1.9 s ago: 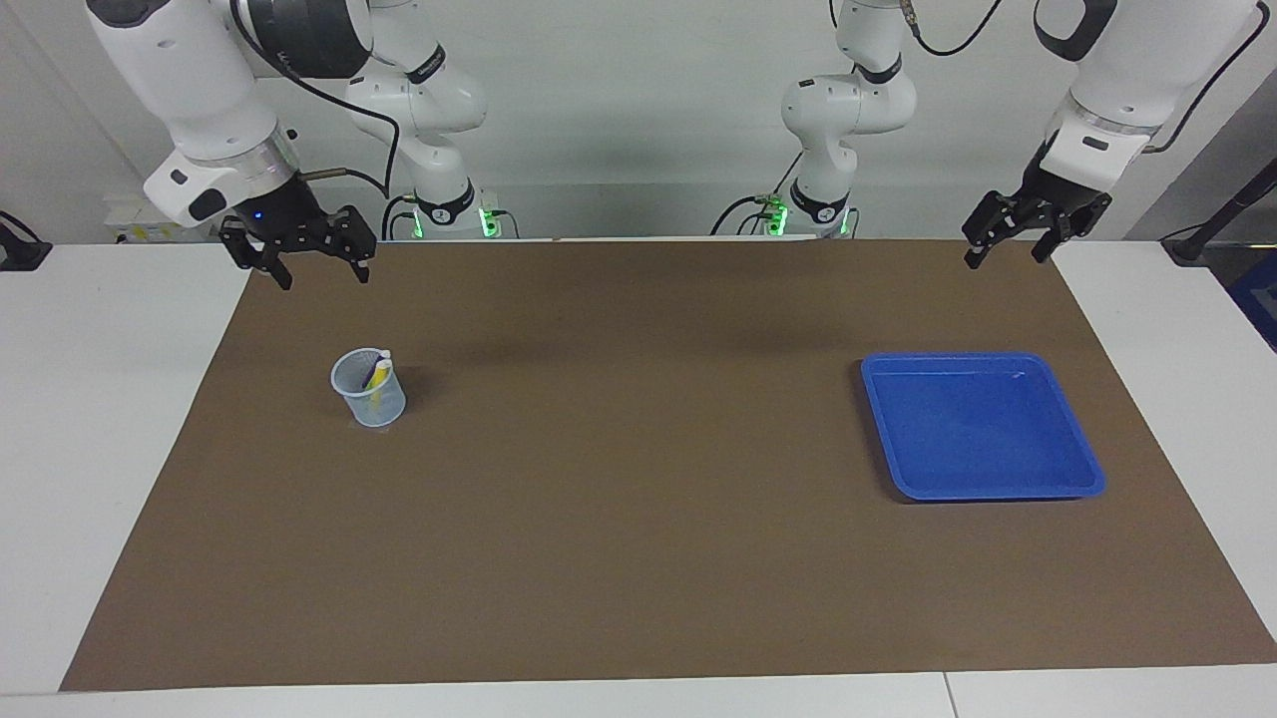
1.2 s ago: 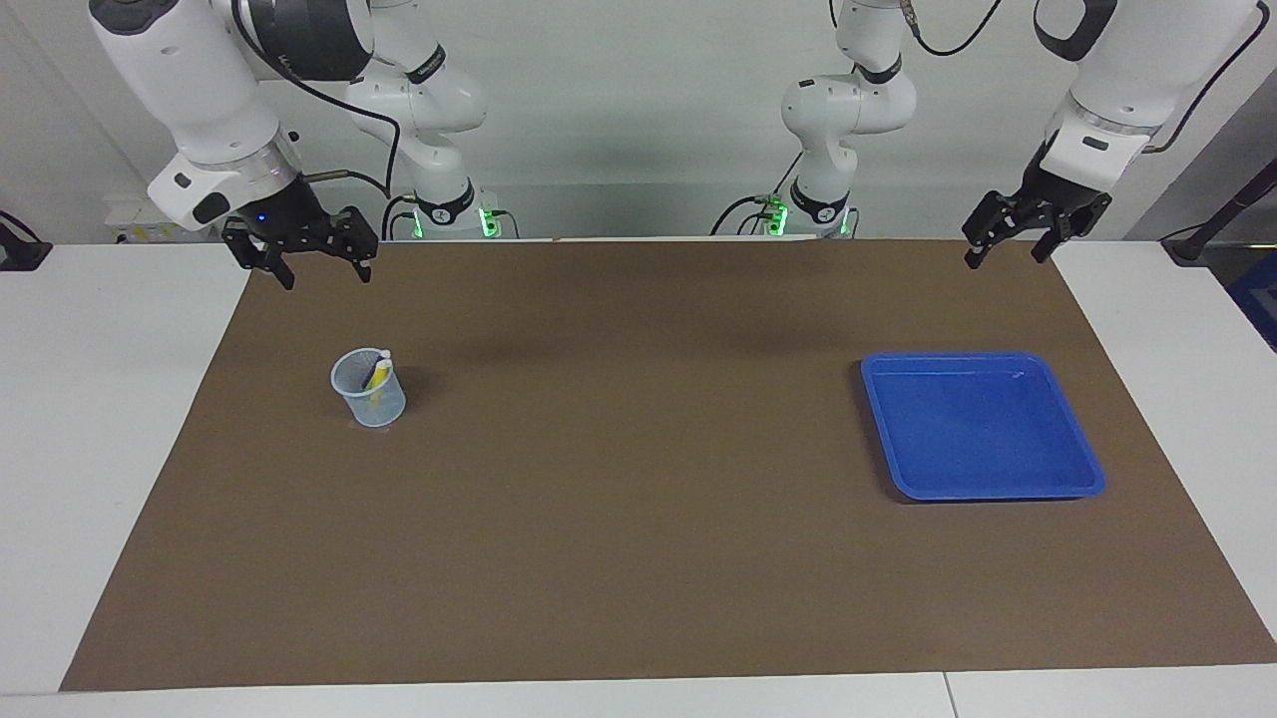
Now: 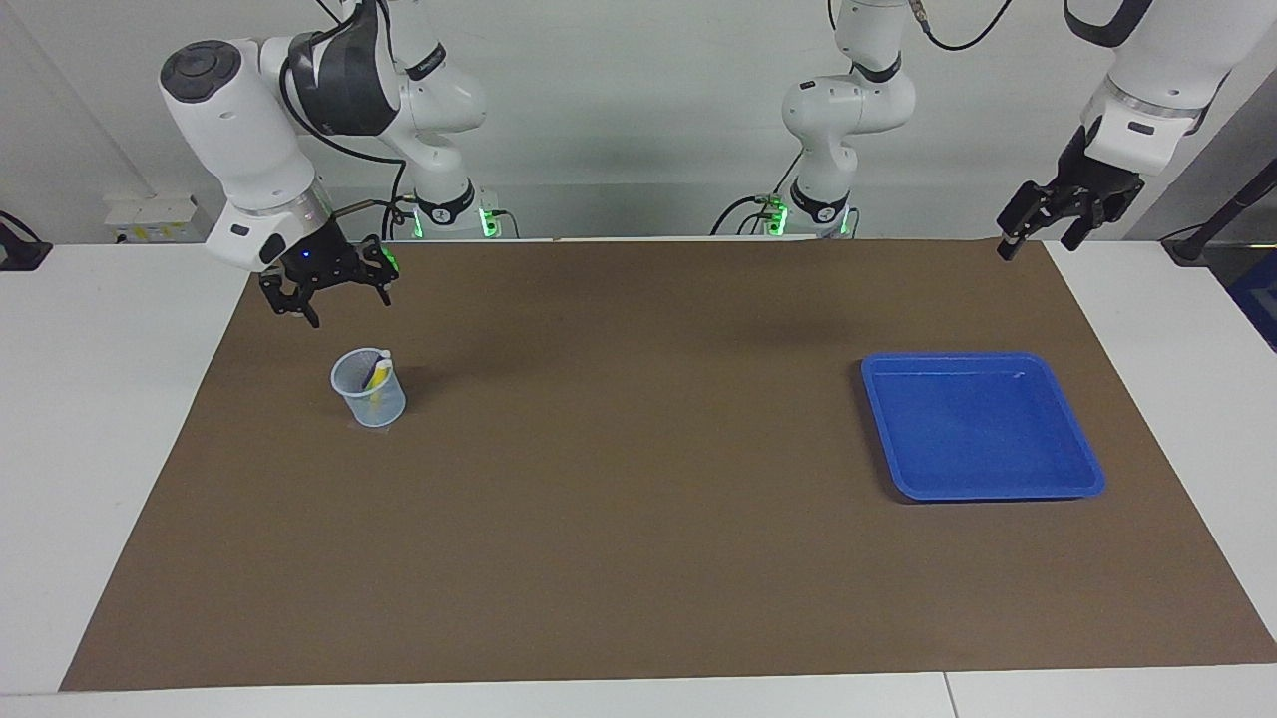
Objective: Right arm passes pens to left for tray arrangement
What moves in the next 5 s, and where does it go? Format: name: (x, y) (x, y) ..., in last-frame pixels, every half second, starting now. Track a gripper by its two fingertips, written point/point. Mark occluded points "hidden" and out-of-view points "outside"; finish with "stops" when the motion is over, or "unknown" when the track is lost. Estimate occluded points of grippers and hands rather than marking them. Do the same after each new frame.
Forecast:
yellow pen: (377, 387) (377, 387) (377, 387) (377, 387) (377, 387) (377, 387) (377, 387) (376, 387) (363, 383) (352, 353) (388, 318)
robot's left gripper: (1008, 253)/(1068, 244) (992, 239)/(1052, 231) (977, 237)/(1037, 230) (908, 241)/(964, 234) (840, 255)/(881, 247) (813, 276)/(830, 264) (770, 271)/(776, 252) (772, 279)/(775, 258) (745, 334)/(747, 308) (748, 374)/(743, 346) (772, 372)/(754, 337)
robot's right gripper: (319, 323)/(385, 303) (338, 330)/(402, 314) (345, 338)/(407, 332) (350, 349)/(408, 352) (359, 360)/(402, 363) (367, 367)/(391, 369) (374, 366)/(387, 367) (372, 363)/(384, 363) (342, 365)/(355, 362) (339, 341)/(353, 337) (353, 293)/(368, 288)

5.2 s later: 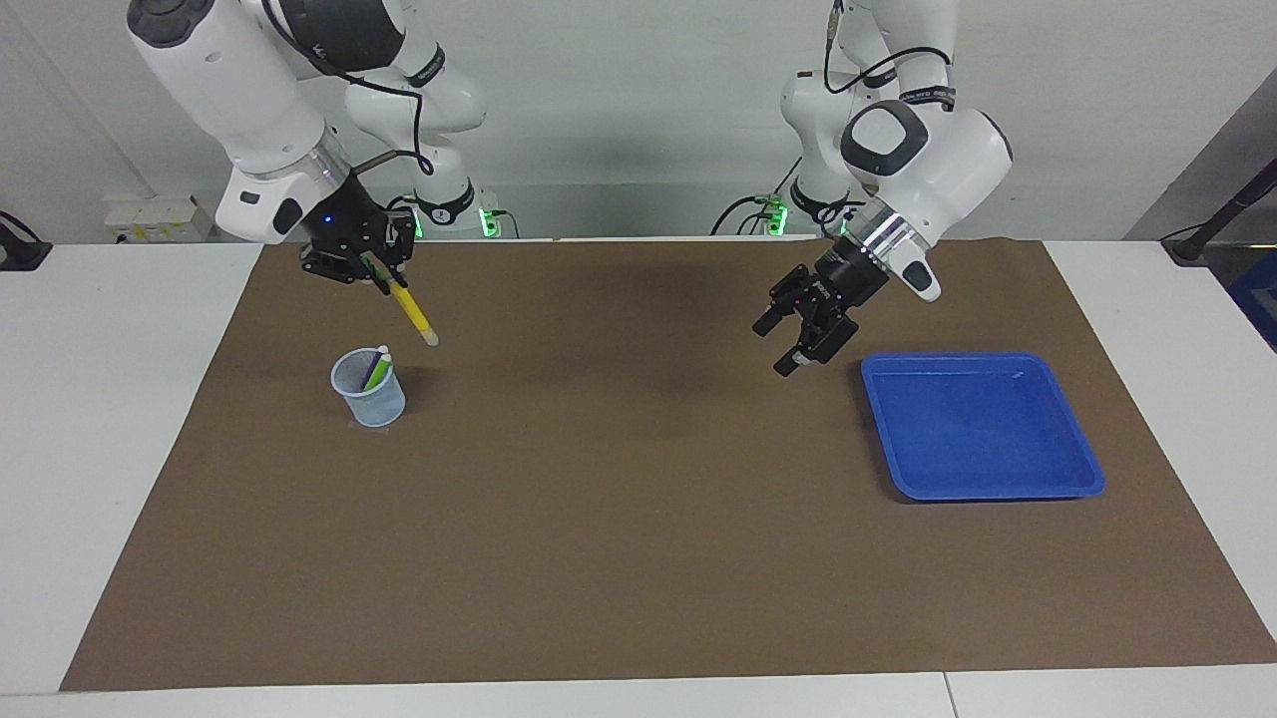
yellow pen: (411, 307) (522, 315) (646, 306) (694, 277) (689, 268) (690, 269) (690, 269) (690, 269) (696, 269) (701, 261) (718, 258)
robot's left gripper: (781, 371)/(759, 334) (769, 354)/(746, 313) (750, 344)/(726, 300) (716, 324)/(704, 280) (723, 312)/(713, 268) (703, 301)/(699, 259) (699, 299)/(695, 259) (691, 289)/(689, 271) (694, 286)/(693, 276) (691, 271)/(691, 262) (713, 273)/(714, 266)
robot's right gripper: (390, 289)/(403, 283) (503, 308)/(516, 302) (634, 281)/(646, 276) (673, 263)/(685, 257) (673, 263)/(685, 258) (673, 263)/(685, 258) (673, 263)/(685, 258) (673, 264)/(685, 258) (675, 259)/(687, 253) (657, 267)/(689, 253) (588, 288)/(648, 263)

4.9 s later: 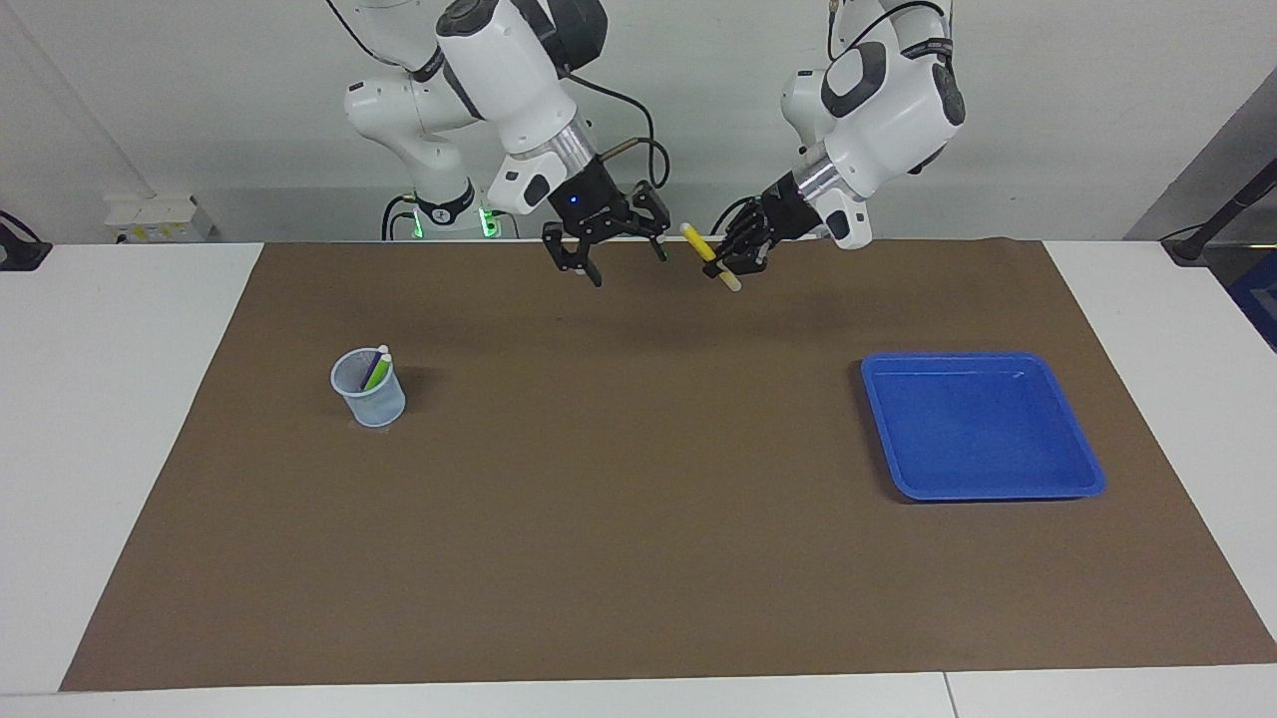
yellow pen: (710, 257) (770, 262) (862, 279) (908, 307) (908, 361) (912, 393) (912, 407) stops
green pen: (373, 385) (373, 385) (373, 385) (373, 385) (373, 385) (373, 385) (373, 385) (372, 385) (371, 384) (369, 375) (343, 347)
robot's left gripper: (708, 273)/(709, 265) (766, 278)/(770, 273) (857, 293)/(866, 290) (903, 319)/(913, 318) (901, 373)/(911, 372) (905, 405)/(915, 404) (906, 422)/(916, 420) (903, 423)/(921, 421) (892, 425)/(927, 420) (895, 420)/(940, 410) (903, 412)/(944, 397)
robot's right gripper: (602, 282)/(662, 258) (478, 325)/(536, 296) (402, 344)/(451, 325) (350, 352)/(390, 347) (369, 365)/(407, 360) (372, 370)/(407, 364) (371, 370)/(396, 366) (372, 370)/(393, 366) (372, 368)/(388, 365) (358, 363)/(370, 360) (326, 323)/(339, 319)

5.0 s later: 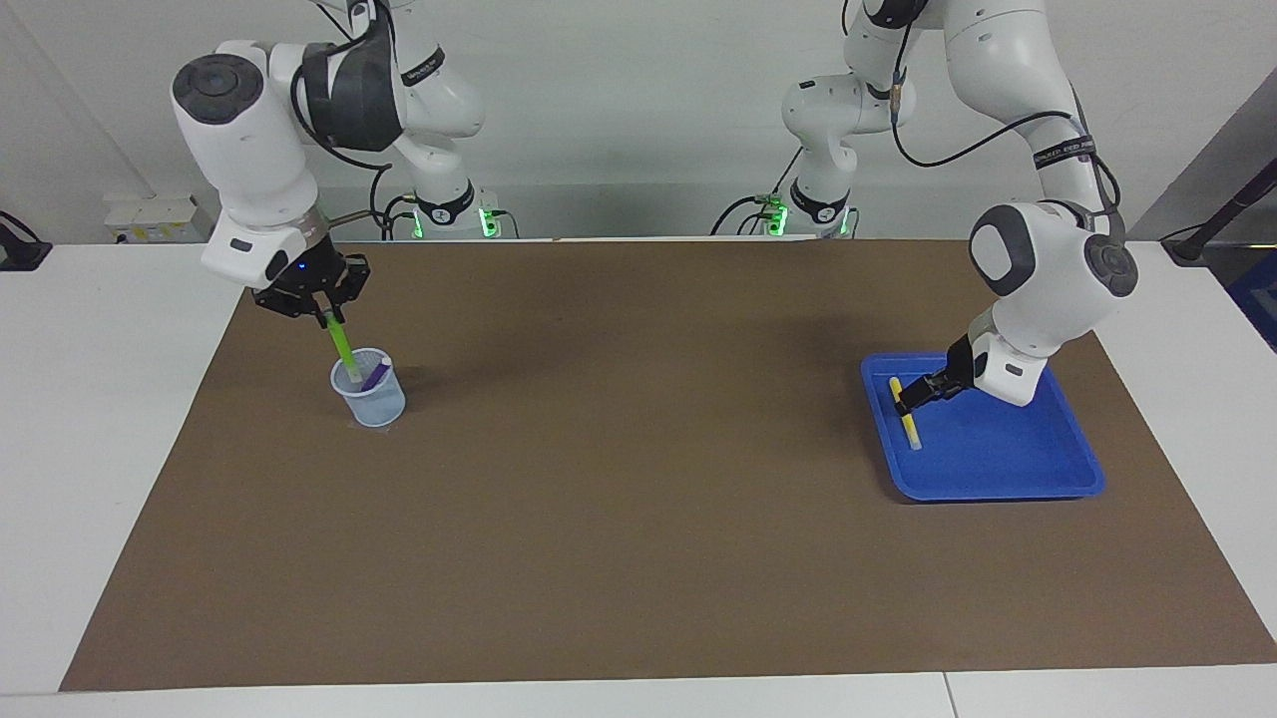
green pen: (343, 347) (433, 324) (583, 313) (682, 276) (694, 263) stops
robot's left gripper: (903, 412)/(944, 397) (905, 391)/(938, 366) (884, 371)/(893, 335) (844, 332)/(852, 297) (797, 312)/(803, 270) (756, 314)/(751, 269) (711, 307)/(708, 264) (703, 302)/(701, 266) (698, 293)/(697, 275) (696, 281)/(696, 272) (696, 279)/(696, 270)
robot's right gripper: (326, 323)/(339, 319) (404, 298)/(416, 293) (555, 283)/(566, 278) (659, 251)/(668, 246) (670, 238)/(680, 232) stops

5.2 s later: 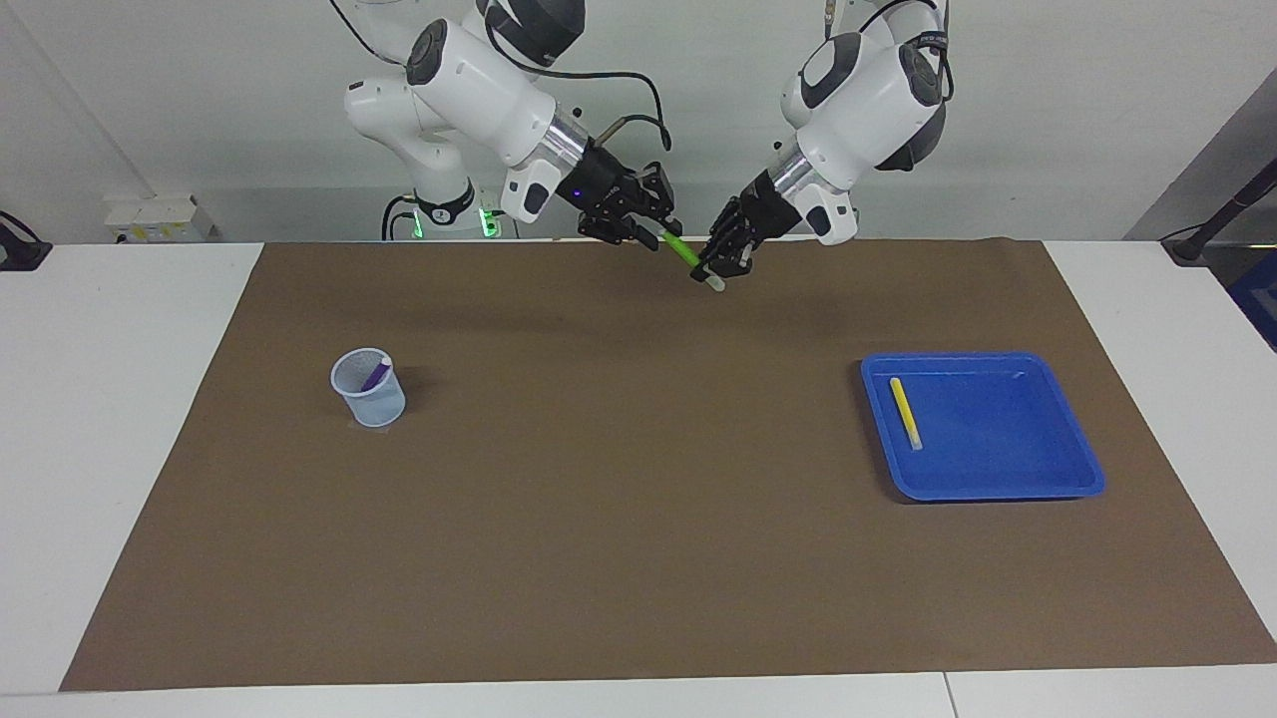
green pen: (690, 259) (704, 257) (798, 259) (883, 268) (927, 298) (945, 341) (952, 377) (956, 403) (957, 414) stops
robot's left gripper: (696, 277)/(696, 269) (703, 275)/(705, 267) (804, 277)/(810, 273) (885, 283)/(893, 280) (928, 314)/(938, 313) (943, 357)/(953, 355) (948, 393)/(958, 392) (955, 420)/(965, 418) (956, 430)/(966, 429) (945, 431)/(972, 428) (935, 431)/(980, 426)
robot's right gripper: (660, 245)/(680, 232) (604, 265)/(658, 239) (477, 286)/(536, 268) (370, 315)/(422, 305) (358, 333)/(410, 324) (363, 363)/(400, 357) (366, 364)/(403, 360) (368, 365)/(400, 361) (368, 366)/(393, 364) stops

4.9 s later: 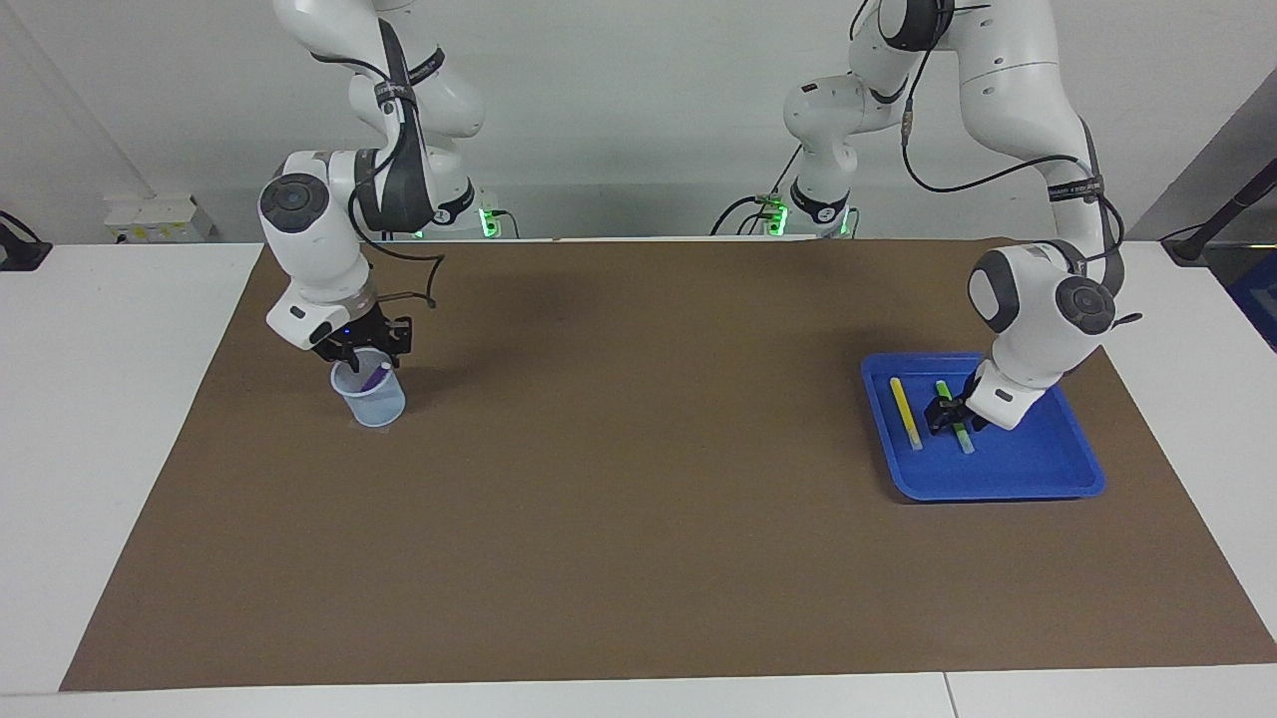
purple pen: (371, 383) (371, 383) (369, 385) (371, 385) (371, 385) (371, 381) (367, 359) (380, 300) (509, 281) (643, 276) (701, 272)
robot's left gripper: (936, 433)/(976, 428) (939, 421)/(987, 414) (950, 387)/(998, 375) (926, 350)/(969, 334) (913, 309)/(949, 289) (889, 290)/(913, 262) (881, 277)/(901, 249) (872, 281)/(876, 244) (858, 292)/(840, 249) (802, 296)/(780, 251) (746, 298)/(726, 253)
robot's right gripper: (359, 369)/(395, 365) (362, 372)/(393, 369) (370, 373)/(390, 371) (361, 373)/(398, 369) (372, 374)/(391, 372) (374, 374)/(386, 372) (355, 350)/(368, 347) (372, 293)/(386, 290) (491, 272)/(503, 269) (627, 263)/(639, 261) (684, 252)/(695, 249)

